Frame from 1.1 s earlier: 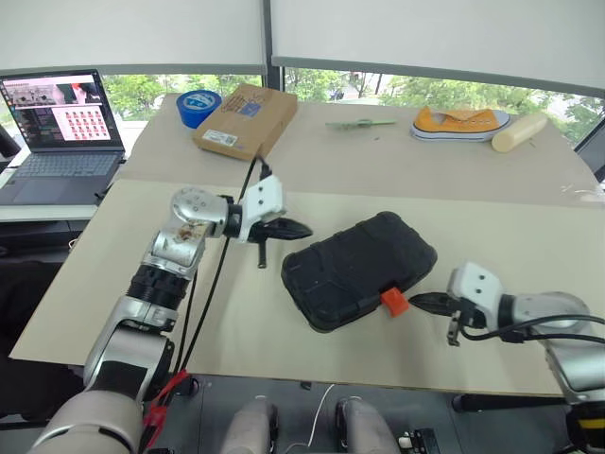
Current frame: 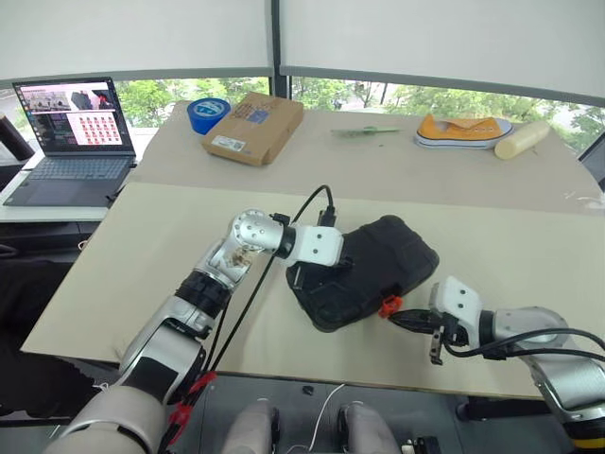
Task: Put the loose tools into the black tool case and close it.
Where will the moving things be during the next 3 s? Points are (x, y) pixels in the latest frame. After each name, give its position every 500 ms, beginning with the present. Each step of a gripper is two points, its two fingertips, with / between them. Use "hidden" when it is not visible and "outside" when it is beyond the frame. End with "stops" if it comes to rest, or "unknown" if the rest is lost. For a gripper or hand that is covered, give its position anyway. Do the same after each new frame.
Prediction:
black tool case with orange latch: (362, 272) (361, 269) (359, 265) (356, 262) (351, 259) (344, 256) (340, 255)
left gripper: (354, 262)/(352, 265) (358, 265)/(356, 268) (361, 268)/(359, 271) (361, 269)/(359, 272) (360, 267)/(358, 270) (331, 258)/(329, 270) (260, 247)/(265, 279)
right gripper: (388, 317)/(389, 320) (383, 310)/(384, 311) (384, 300)/(385, 302) (389, 292)/(390, 295) (388, 281)/(389, 284) (404, 266)/(400, 278) (450, 252)/(439, 286)

